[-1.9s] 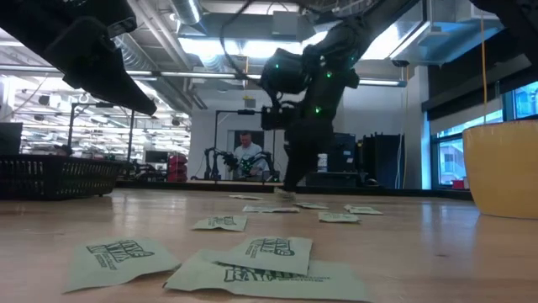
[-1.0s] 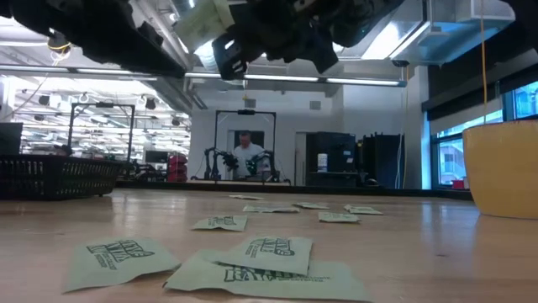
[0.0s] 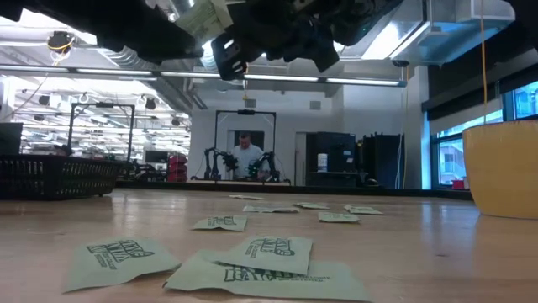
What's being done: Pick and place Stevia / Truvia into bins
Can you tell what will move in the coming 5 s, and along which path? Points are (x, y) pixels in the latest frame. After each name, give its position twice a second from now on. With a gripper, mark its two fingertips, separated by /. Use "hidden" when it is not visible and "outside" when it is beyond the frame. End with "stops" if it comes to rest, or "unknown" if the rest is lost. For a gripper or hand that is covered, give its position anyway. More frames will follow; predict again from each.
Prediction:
green stevia packet: (204, 20) (207, 25) (208, 44) (198, 77) (162, 99) (102, 142) (74, 151) hidden hidden hidden hidden
robot's left gripper: (202, 52)/(195, 45) (199, 41)/(198, 40) (199, 42)/(198, 41) (181, 83)/(181, 83) (156, 103)/(156, 104) (89, 140)/(89, 140) (57, 151)/(57, 153) (50, 154)/(50, 157) (123, 115)/(124, 117) (154, 79)/(153, 77) (177, 30)/(172, 27)
robot's right gripper: (219, 8)/(219, 8) (222, 10)/(220, 12) (228, 27)/(219, 37) (250, 122)/(246, 132) (249, 122)/(245, 132) (246, 120)/(242, 130) (244, 124)/(240, 132) (244, 124)/(241, 132) (252, 148)/(250, 152) (243, 148)/(244, 150) (244, 175)/(246, 174)

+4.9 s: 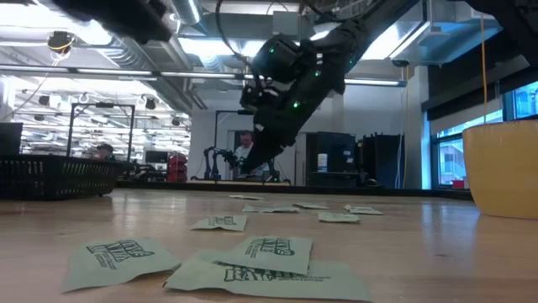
green stevia packet: (246, 198) (246, 198) (245, 194) (245, 193) (235, 146) (218, 51) (216, 47) (210, 55) (187, 104) (111, 131) (82, 143)
robot's left gripper: (170, 39)/(165, 35) (194, 36)/(192, 35) (203, 40)/(202, 40) (187, 72)/(187, 72) (175, 109)/(171, 111) (194, 86)/(182, 85) (206, 61)/(196, 58) (203, 57)/(202, 57) (175, 109)/(175, 109) (87, 131)/(87, 131) (62, 144)/(62, 144)
robot's right gripper: (243, 169)/(245, 169) (250, 192)/(252, 190) (255, 202)/(256, 201) (255, 199)/(255, 199) (242, 140)/(242, 140) (234, 47)/(234, 47) (232, 44)/(232, 44) (232, 41)/(229, 43) (241, 122)/(237, 129) (248, 153)/(247, 158) (247, 153)/(246, 157)

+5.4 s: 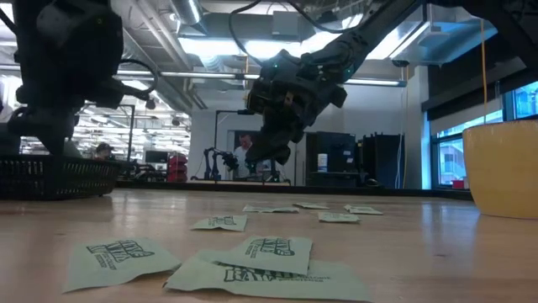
green stevia packet: (310, 206) (310, 206) (310, 206) (310, 206) (310, 206) (294, 192) (252, 155) (211, 115) (202, 102) (194, 89) (186, 79)
robot's left gripper: (57, 150)/(57, 153) (72, 139)/(71, 143) (135, 103)/(136, 103) (155, 93)/(157, 94) (155, 93)/(157, 94) (155, 93)/(157, 94) (155, 93)/(157, 94) (153, 96)/(156, 95) (170, 81)/(177, 75) (176, 83)/(184, 77) (177, 89)/(185, 82)
robot's right gripper: (248, 153)/(247, 158) (246, 152)/(245, 157) (274, 184)/(272, 183) (302, 196)/(300, 194) (301, 201)/(300, 199) (311, 214)/(310, 213) (272, 186)/(272, 186) (209, 108)/(210, 108) (198, 84)/(198, 84) (194, 81)/(194, 81) (187, 69)/(187, 69)

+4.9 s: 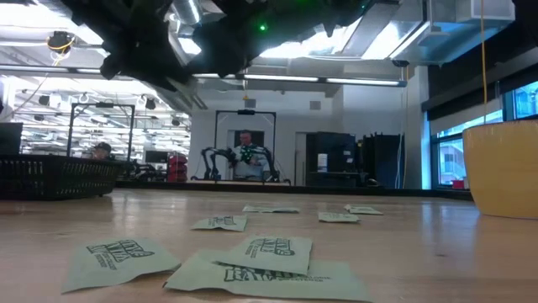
green stevia packet: (187, 78) (185, 80) (172, 94) (107, 125) (56, 136) hidden hidden hidden hidden hidden hidden
green stevia packet: (363, 210) (363, 210) (363, 210) (363, 210) (363, 210) (363, 210) (363, 210) (363, 210) (360, 209) (294, 176) (244, 122)
robot's left gripper: (177, 88)/(185, 82) (179, 86)/(182, 84) (175, 91)/(175, 91) (89, 134)/(90, 134) (53, 137)/(55, 137) (56, 137)/(58, 137) (68, 136)/(70, 136) (73, 135)/(74, 135) (76, 134)/(77, 135) (120, 123)/(120, 123) (164, 59)/(161, 58)
robot's right gripper: (188, 70)/(188, 70) (187, 69)/(187, 69) (193, 87)/(195, 85) (258, 158)/(258, 151) (266, 165)/(266, 160) (294, 178)/(291, 174) (340, 193)/(334, 188) (360, 208)/(355, 205) (360, 216)/(360, 215) (305, 182)/(305, 182) (223, 95)/(223, 96)

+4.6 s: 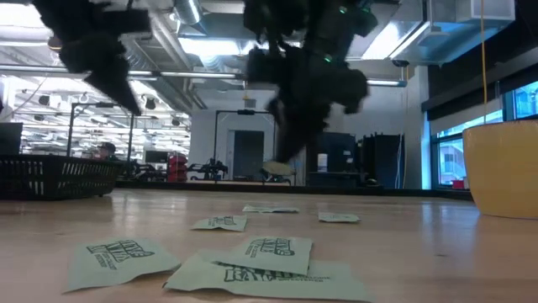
green stevia packet: (278, 168) (236, 110) (201, 62) (196, 54) (191, 48) (184, 58) (146, 110) (92, 138) hidden hidden hidden
robot's left gripper: (138, 114)/(138, 115) (167, 47)/(162, 46) (192, 41)/(179, 43) (193, 42)/(181, 44) (191, 42)/(186, 43) (188, 44)/(187, 44) (151, 107)/(151, 107) (96, 133)/(96, 133) (73, 156)/(73, 156) (71, 155)/(71, 160) (118, 128)/(119, 130)
robot's right gripper: (279, 169)/(279, 169) (211, 69)/(210, 69) (198, 66)/(198, 66) (191, 56)/(191, 56) (187, 49)/(187, 49) (193, 60)/(193, 62) (237, 137)/(237, 139) (237, 136)/(236, 139) (237, 136)/(236, 139) (238, 130)/(237, 134) (274, 156)/(270, 157)

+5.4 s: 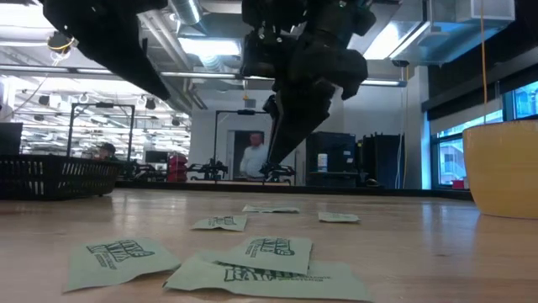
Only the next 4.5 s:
green stevia packet: (271, 210) (267, 209) (261, 208) (257, 208) (239, 160) (211, 81) (187, 17) (181, 17) (179, 22) (171, 45)
robot's left gripper: (167, 97)/(166, 96) (169, 96)/(167, 95) (168, 97)/(167, 96) (168, 97)/(167, 96) (165, 99)/(162, 99) (152, 100)/(145, 102) (172, 64)/(163, 65) (173, 47)/(162, 47) (174, 20)/(164, 19) (172, 27)/(171, 27)
robot's right gripper: (273, 161)/(271, 161) (284, 201)/(281, 200) (286, 228)/(284, 226) (285, 227)/(285, 227) (256, 199)/(256, 199) (247, 144)/(247, 144) (206, 18)/(206, 18) (200, 16)/(200, 16) (197, 23)/(197, 23) (205, 42)/(201, 47)

